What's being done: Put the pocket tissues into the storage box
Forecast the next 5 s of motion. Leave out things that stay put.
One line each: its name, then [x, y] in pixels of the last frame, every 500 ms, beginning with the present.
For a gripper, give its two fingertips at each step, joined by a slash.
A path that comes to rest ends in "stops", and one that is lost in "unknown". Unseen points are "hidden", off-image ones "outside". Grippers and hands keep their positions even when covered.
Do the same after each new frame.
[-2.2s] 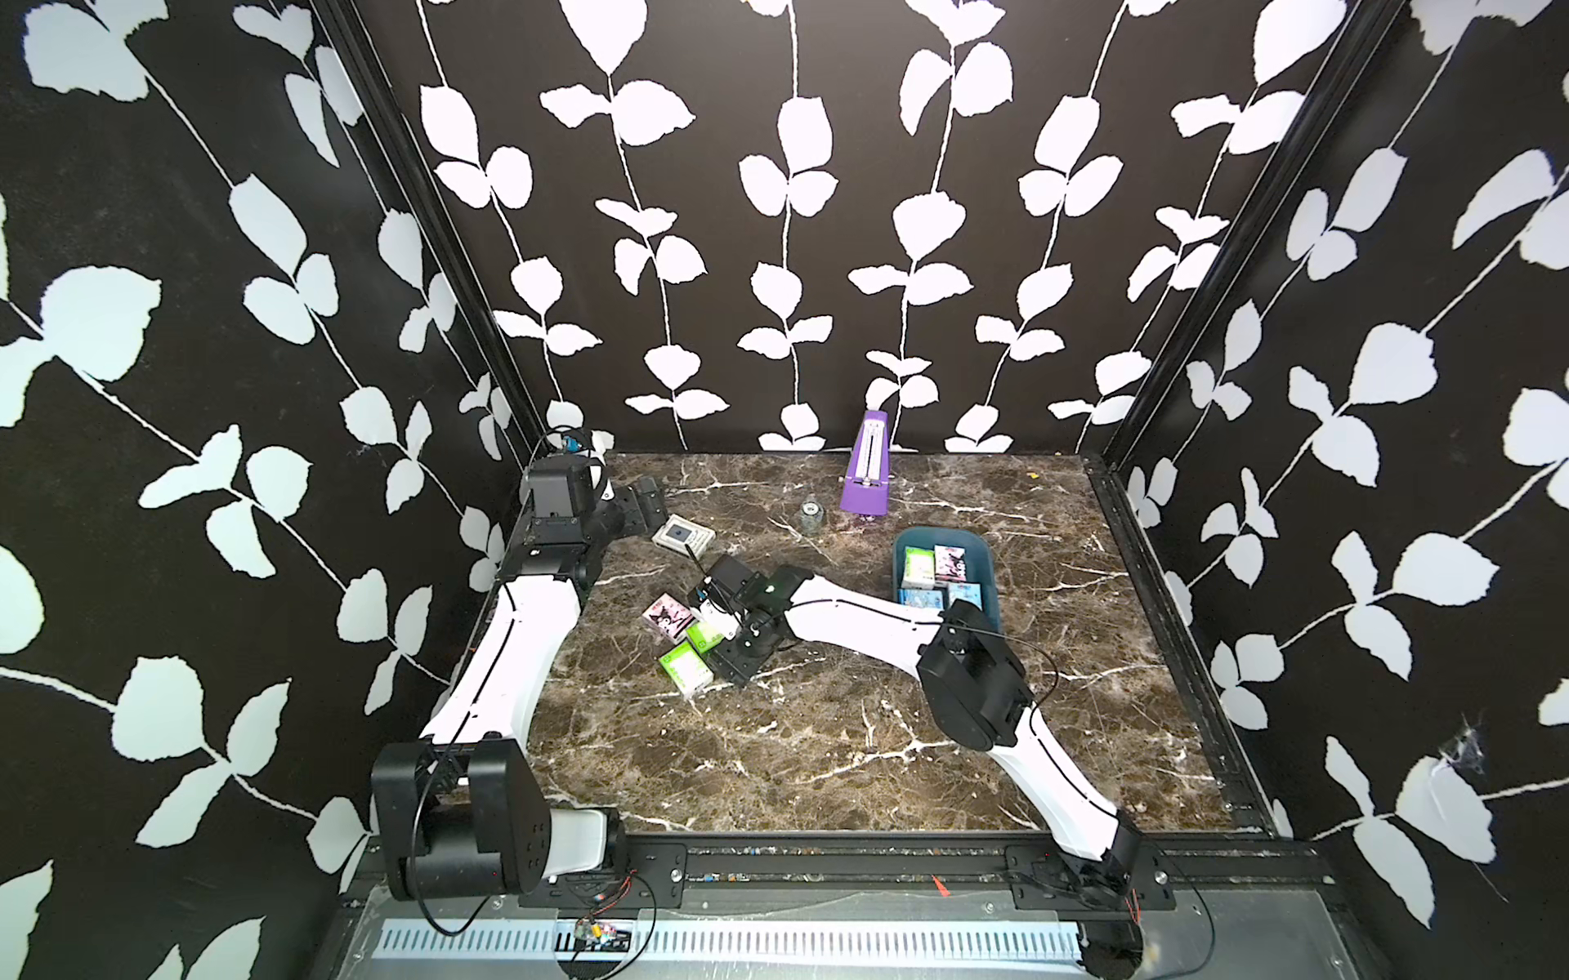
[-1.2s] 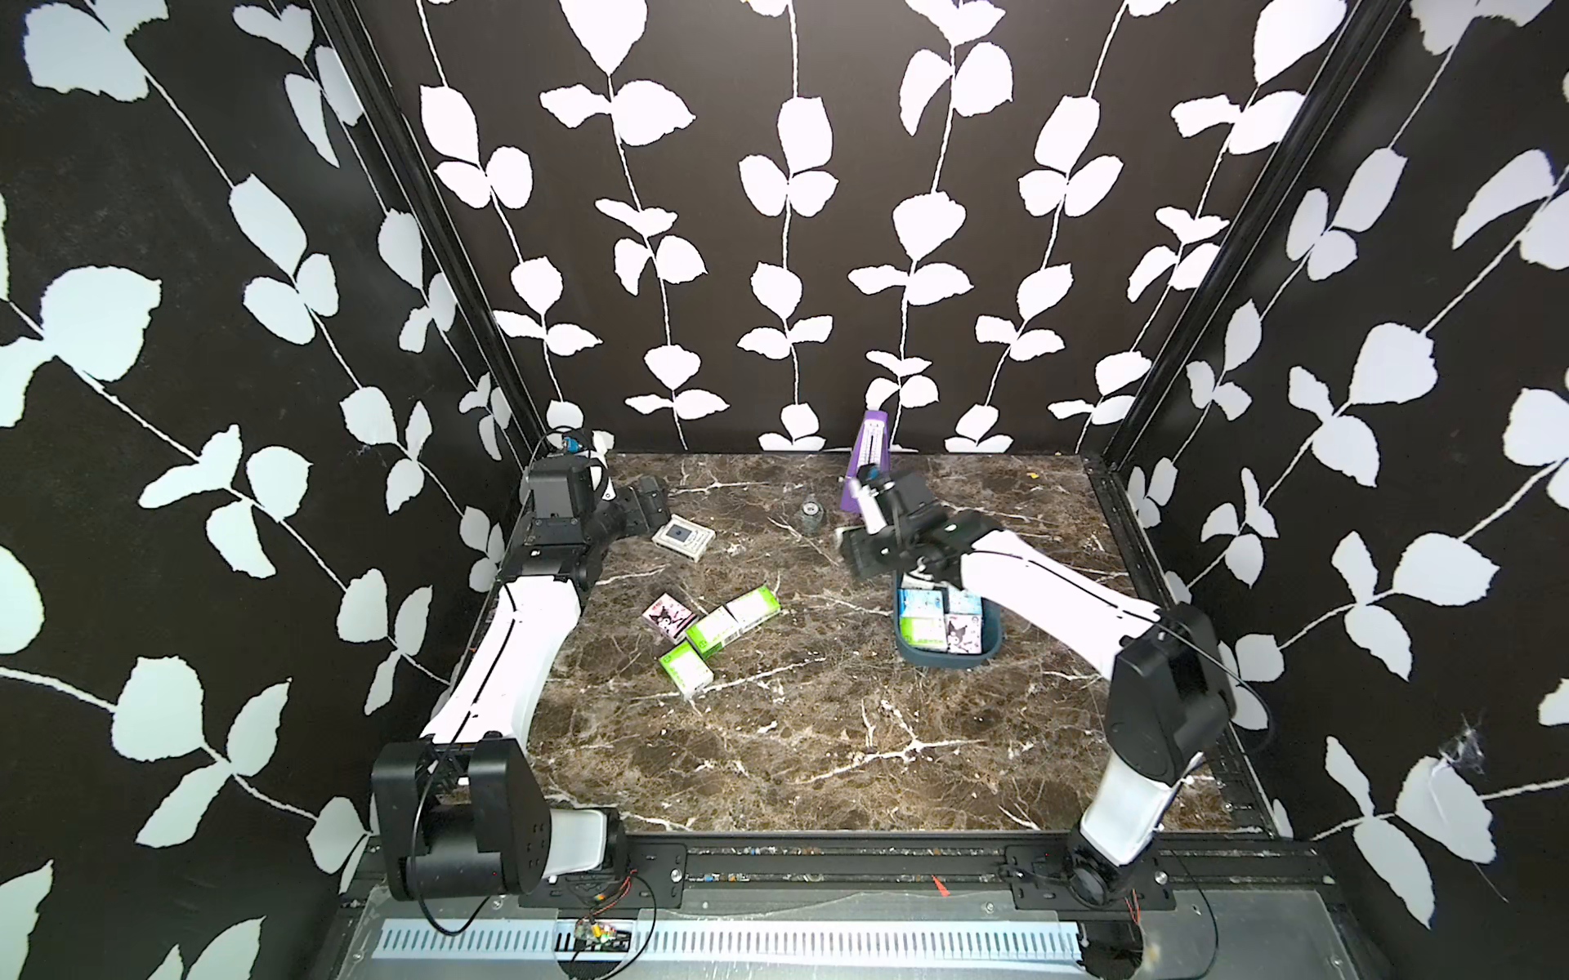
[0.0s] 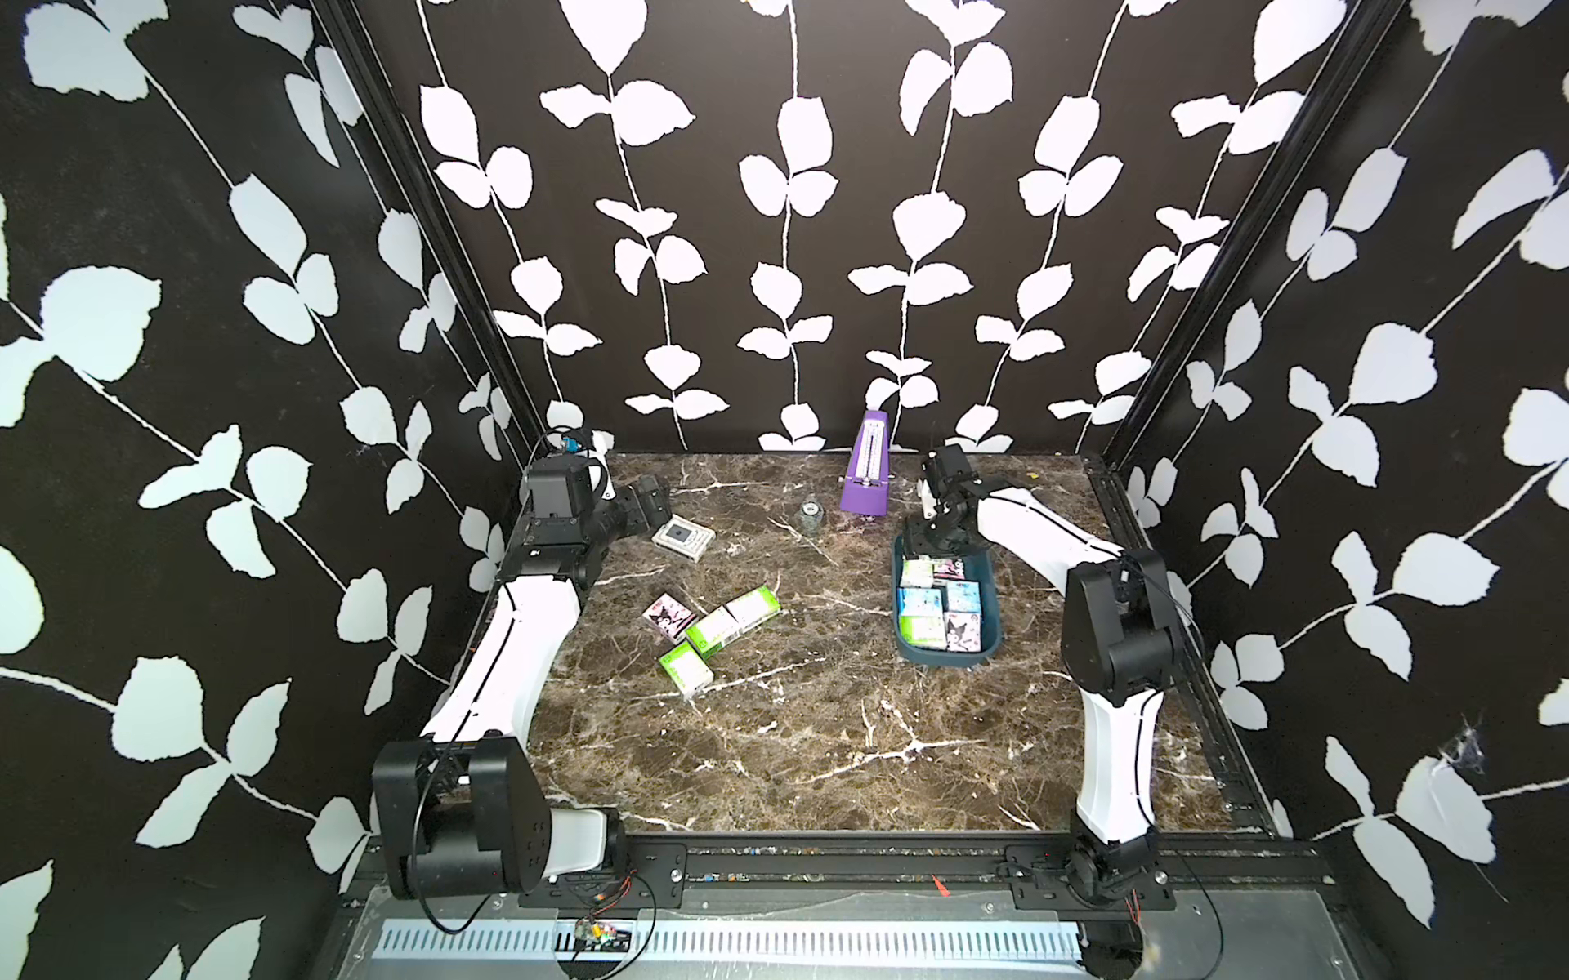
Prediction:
green and white tissue pack: [753, 608] [753, 608] [753, 608] [753, 608] [753, 608] [752, 608] [750, 610] [747, 611] [750, 604] [807, 550] [932, 539]
robot's right gripper: [906, 550]/[941, 550] [898, 551]/[941, 550] [892, 546]/[935, 545] [886, 532]/[927, 529] [771, 581]/[810, 558] [741, 591]/[779, 570] [742, 602]/[777, 585] [743, 609]/[765, 599] [757, 603]/[759, 602] [816, 538]/[818, 538] [955, 528]/[957, 528]

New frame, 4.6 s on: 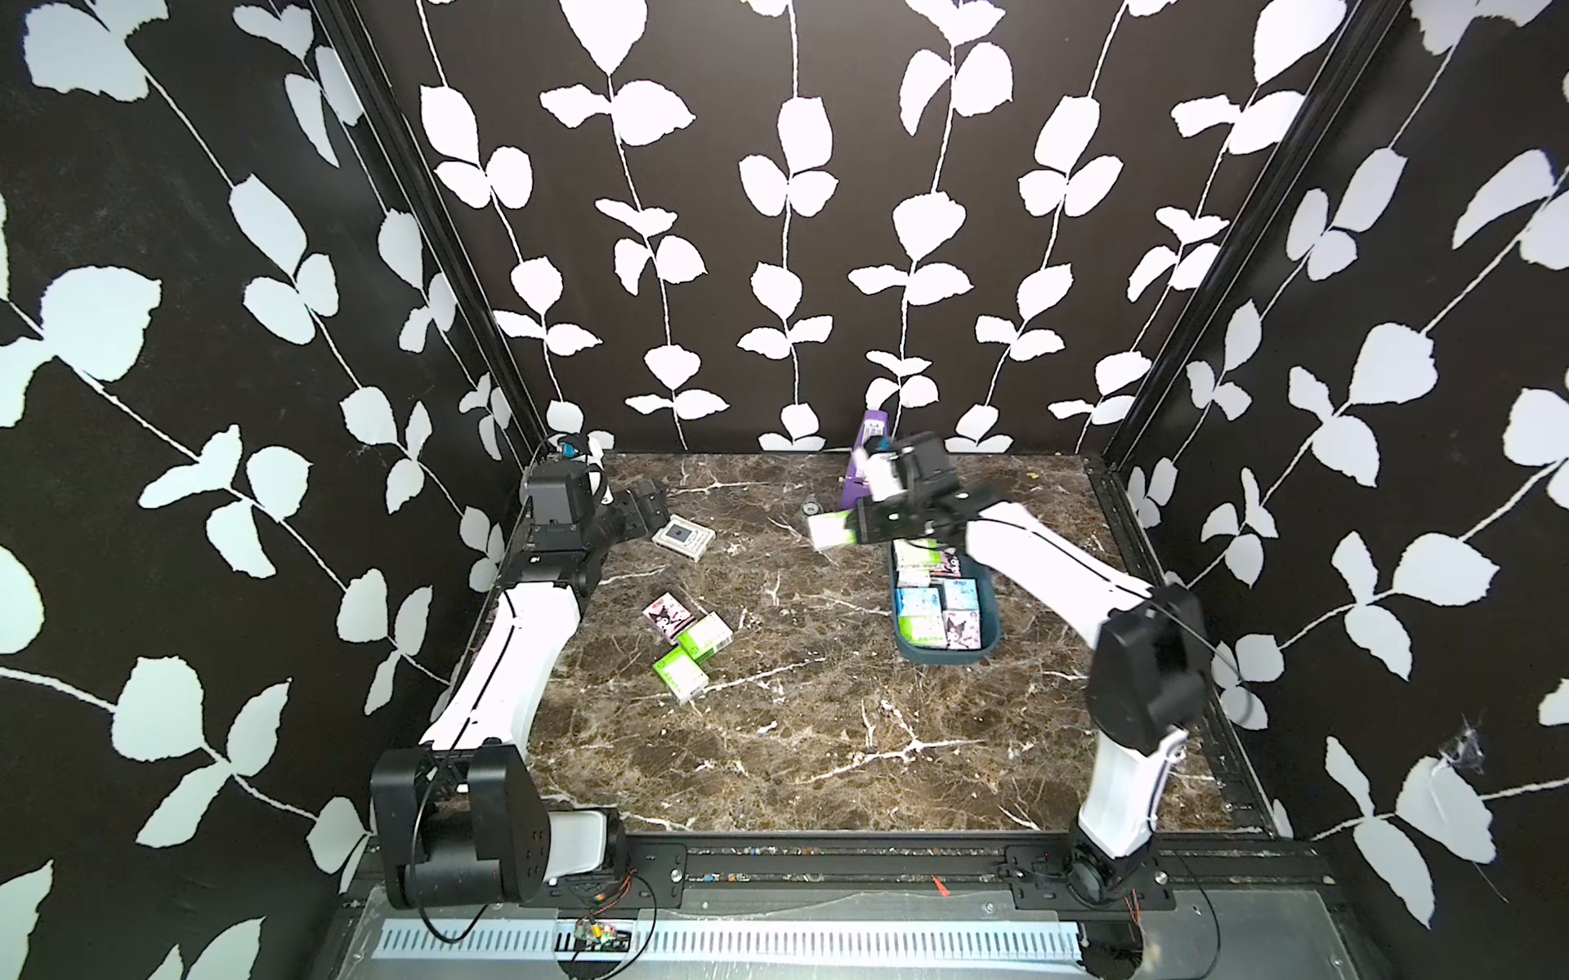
green and white tissue pack: [833, 529] [956, 541] [960, 544] [963, 546] [959, 548] stops
robot's right gripper: [848, 523]/[850, 522] [970, 536]/[972, 536] [986, 549]/[988, 549] [979, 543]/[980, 543] [970, 541]/[972, 541] [951, 542]/[977, 543] [971, 511]/[974, 510] [958, 547]/[959, 547] [957, 555]/[959, 555] [950, 540]/[954, 539] [938, 548]/[942, 548]

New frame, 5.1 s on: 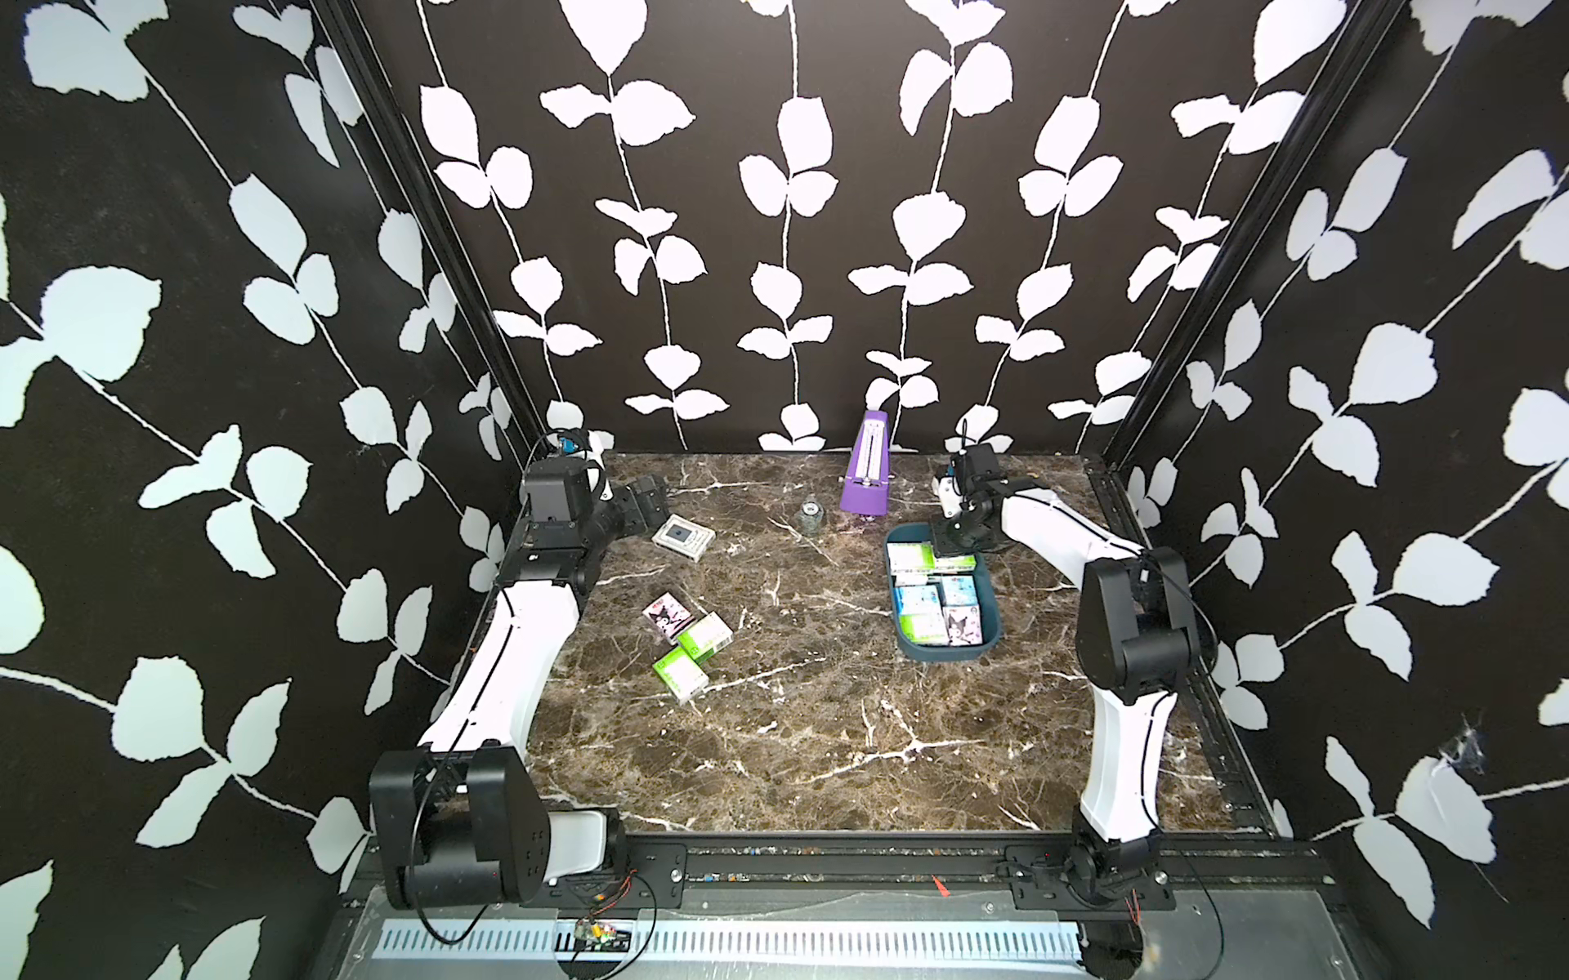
green and white tissue pack: [704, 635] [704, 635] [704, 635] [704, 635] [704, 635] [699, 637] [760, 587] [874, 565] [924, 568] [918, 587] [912, 583]
robot's left gripper: [604, 498]/[661, 483] [603, 498]/[661, 483] [596, 500]/[655, 482] [601, 507]/[658, 492] [606, 509]/[661, 494] [605, 509]/[660, 494] [612, 507]/[664, 492] [659, 499]/[709, 492] stops
robot's right gripper: [939, 547]/[942, 546] [888, 518]/[911, 510] [760, 596]/[792, 578] [703, 620]/[732, 605] [697, 640]/[722, 625] [709, 632]/[711, 630] [765, 590]/[768, 589] [895, 546]/[898, 546] [939, 570]/[942, 571] [930, 590]/[933, 590] [916, 583]/[928, 586]

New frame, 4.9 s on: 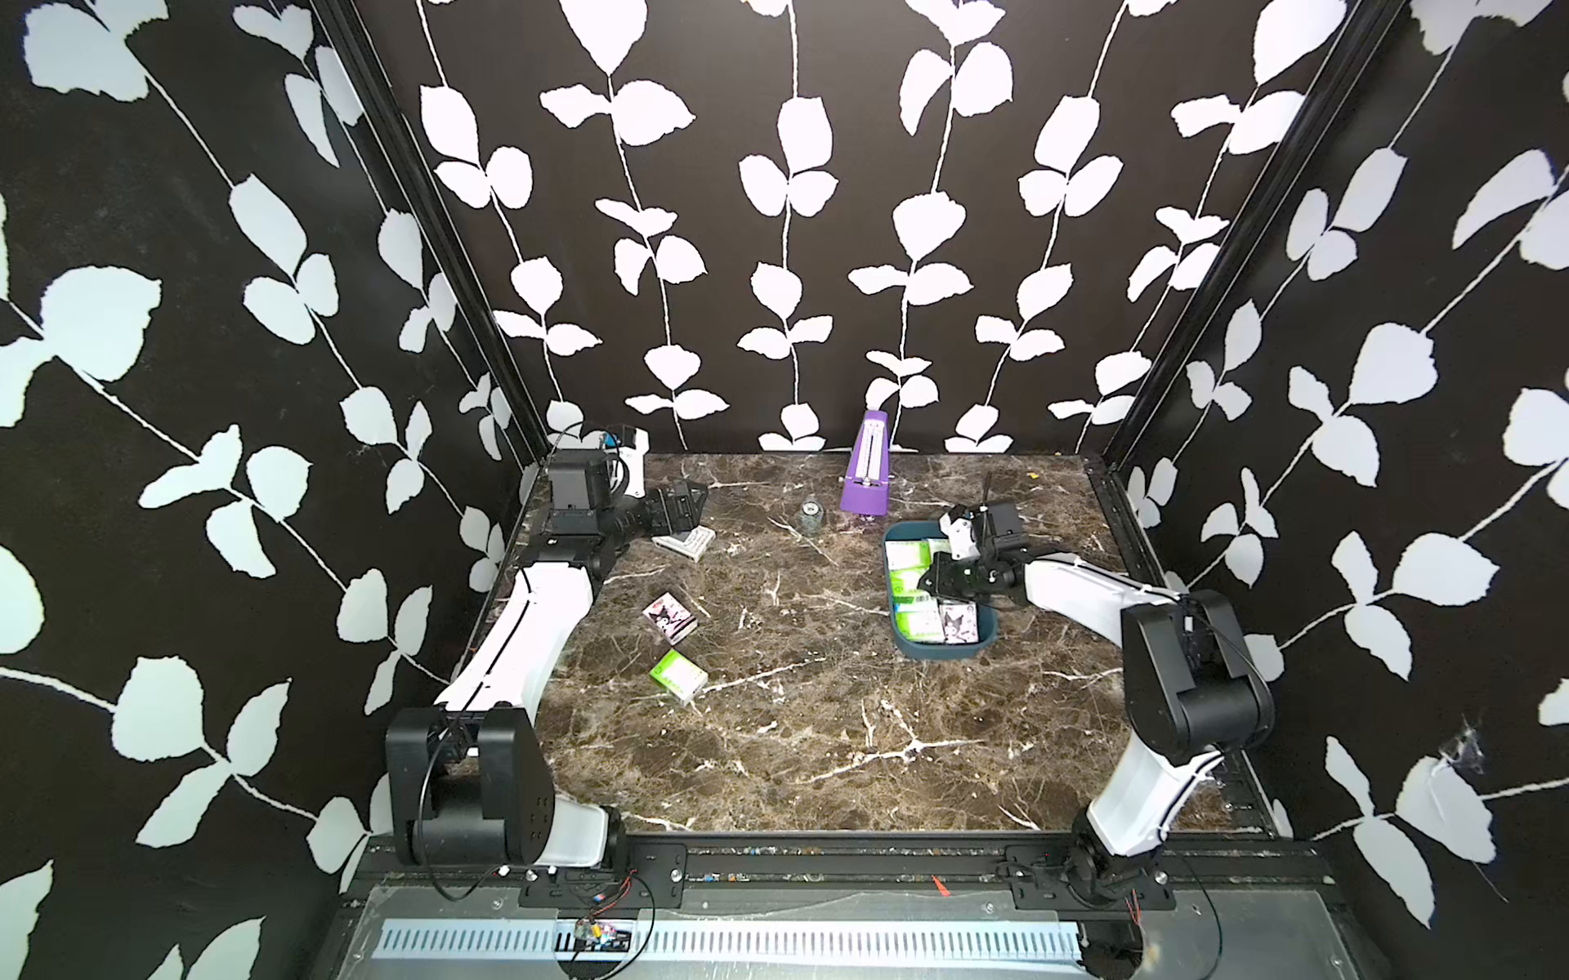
green and white tissue pack: [679, 674] [679, 674] [679, 674] [679, 674] [678, 674] [677, 674] [677, 674] [729, 631] [816, 559] [918, 563] [953, 572]
robot's left gripper: [655, 495]/[706, 490] [655, 494]/[706, 490] [639, 494]/[693, 487] [605, 506]/[660, 491] [600, 513]/[656, 497] [597, 519]/[654, 504] [593, 523]/[650, 508] [592, 524]/[650, 508] [612, 514]/[666, 499] [620, 512]/[672, 498] [622, 504]/[674, 491]
robot's right gripper: [920, 584]/[926, 586] [912, 580]/[937, 585] [849, 577]/[884, 568] [699, 661]/[727, 631] [674, 685]/[698, 644] [667, 704]/[689, 660] [672, 697]/[689, 664] [693, 690]/[702, 672] [806, 572]/[821, 561] [909, 571]/[929, 569] [954, 577]/[977, 576]

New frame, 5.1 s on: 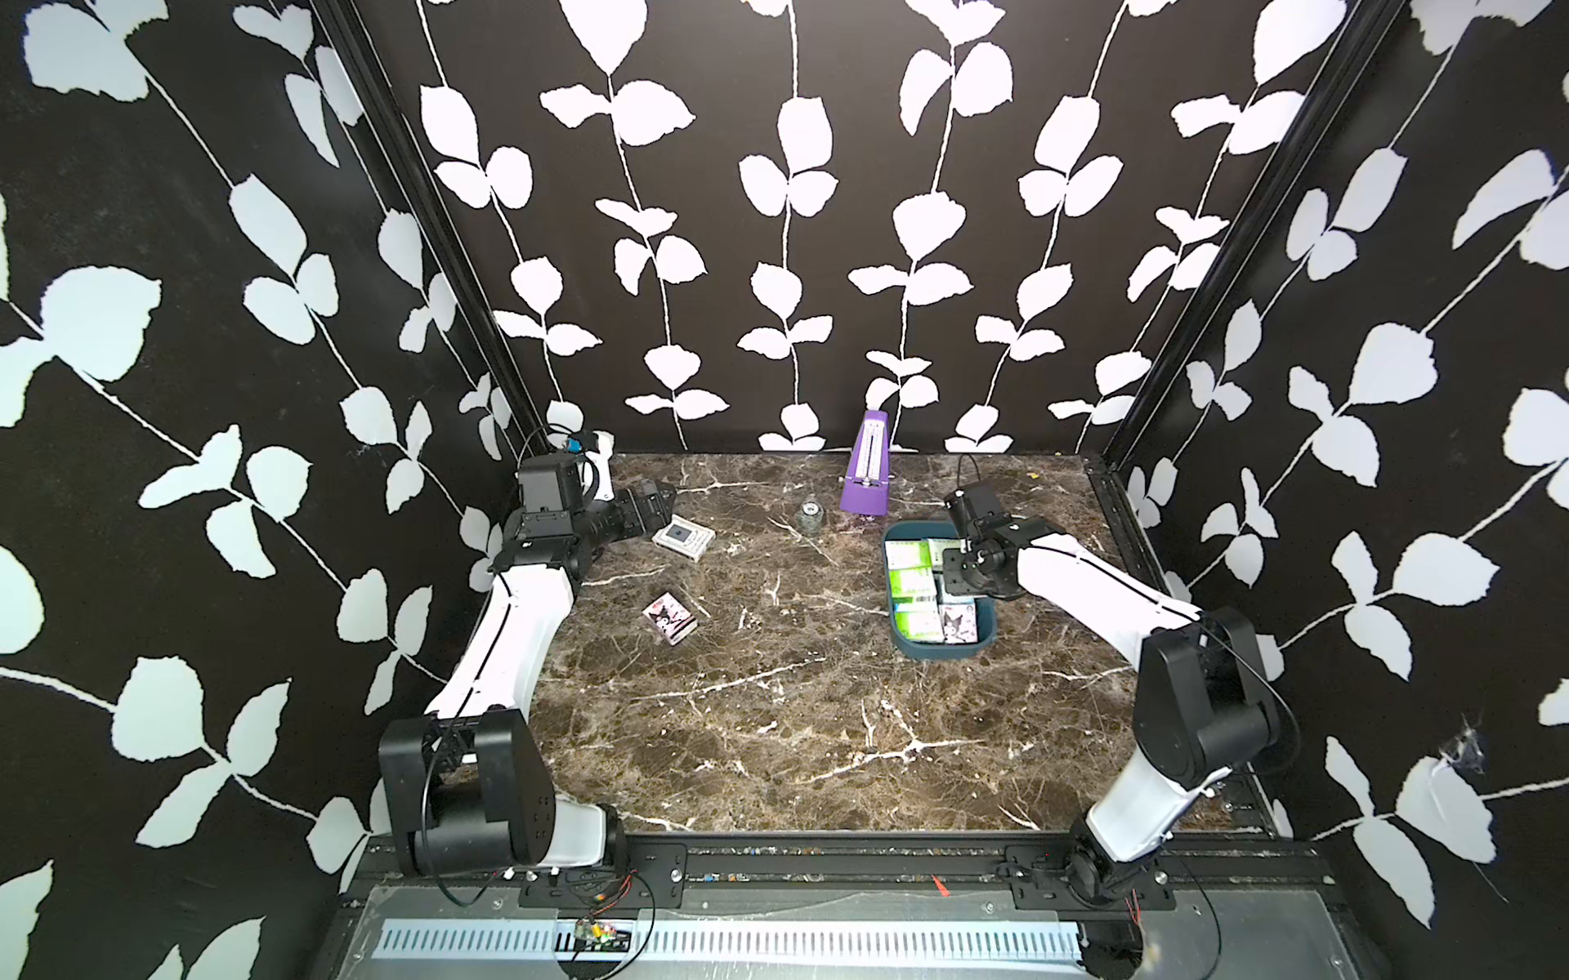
pink patterned tissue pack: [669, 615] [669, 615] [669, 615] [669, 615] [669, 615] [669, 615] [669, 615] [669, 615] [669, 615] [666, 612] [702, 589]
robot's left gripper: [622, 504]/[674, 490] [621, 503]/[673, 491] [621, 503]/[673, 491] [621, 503]/[673, 491] [619, 496]/[671, 483] [625, 494]/[677, 477] [607, 498]/[662, 480] [590, 517]/[645, 496] [588, 531]/[645, 513] [588, 534]/[646, 517] [602, 531]/[656, 515]
robot's right gripper: [960, 579]/[982, 578] [944, 590]/[976, 588] [953, 567]/[985, 564] [967, 583]/[976, 582] [956, 600]/[966, 598] [934, 568]/[967, 562] [791, 577]/[830, 556] [679, 615]/[716, 584] [656, 641]/[693, 605] [668, 634]/[690, 613] [702, 621]/[716, 608]

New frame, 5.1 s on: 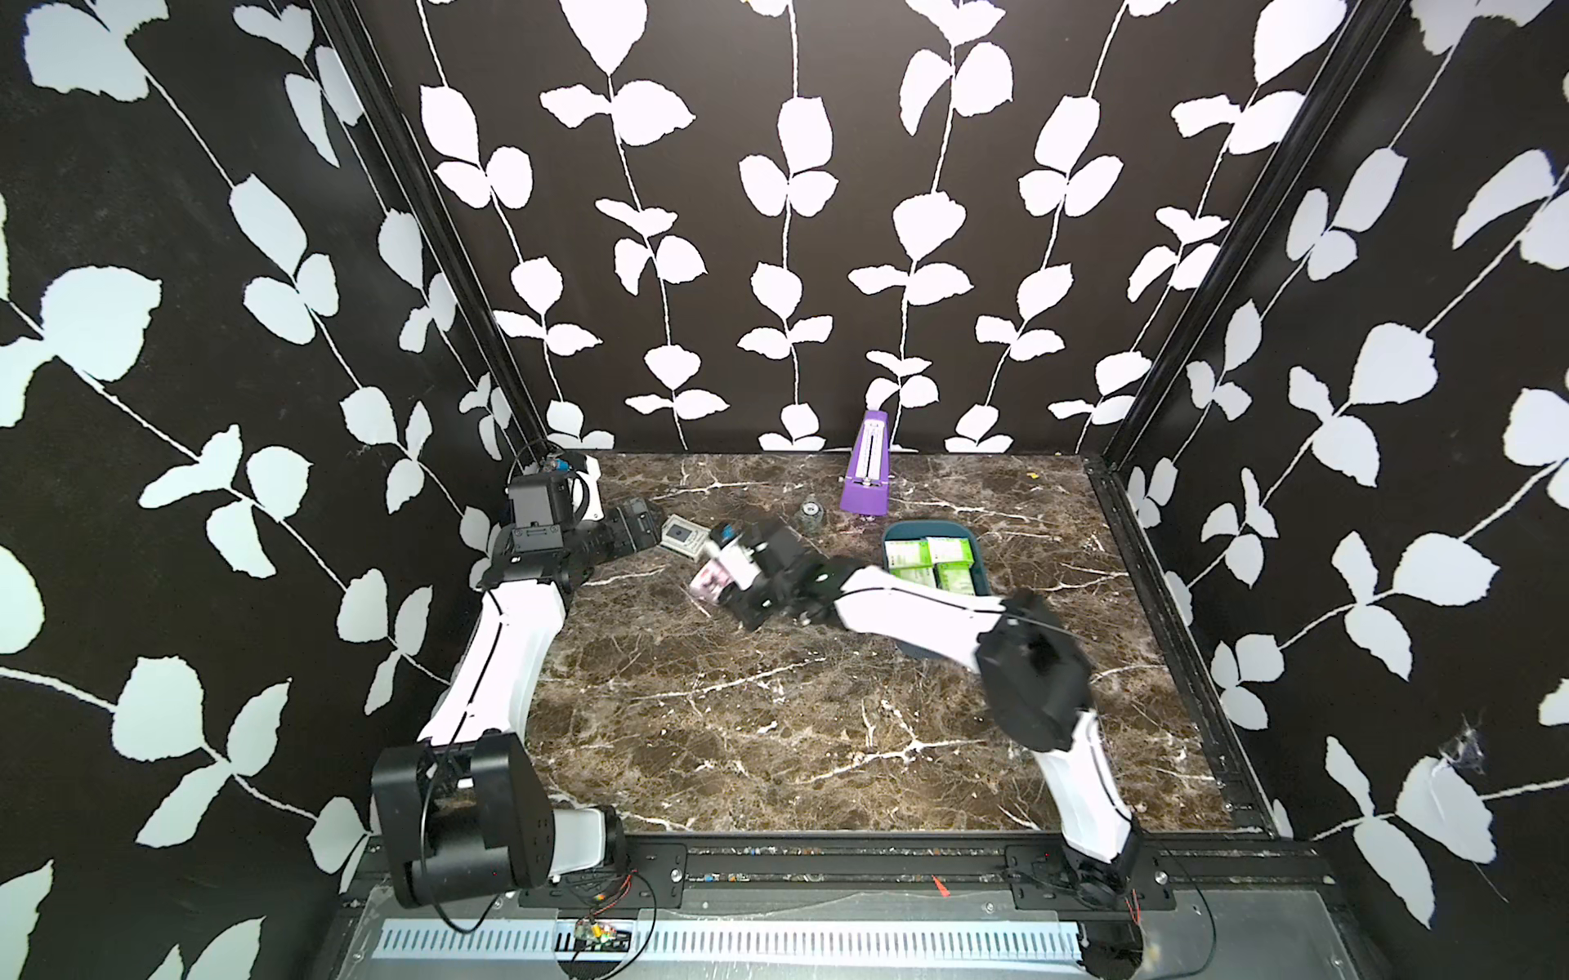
pink patterned tissue pack: [713, 583] [856, 537] [924, 581] [927, 606] [929, 621] stops
robot's left gripper: [610, 529]/[663, 512] [715, 515]/[762, 510] [795, 532]/[839, 534] [804, 533]/[847, 535] [804, 529]/[848, 532] [777, 518]/[826, 525] [645, 516]/[706, 519] [605, 555]/[665, 563] [599, 588]/[658, 590] stops
robot's right gripper: [722, 601]/[736, 589] [857, 559]/[874, 550] [929, 602]/[947, 596] [930, 631]/[952, 626] [914, 632]/[952, 626] [919, 600]/[971, 590] [972, 562]/[1037, 557] [1004, 551]/[1071, 554] [1016, 581]/[1081, 579] [1008, 598]/[1068, 597] [1011, 588]/[1072, 589]

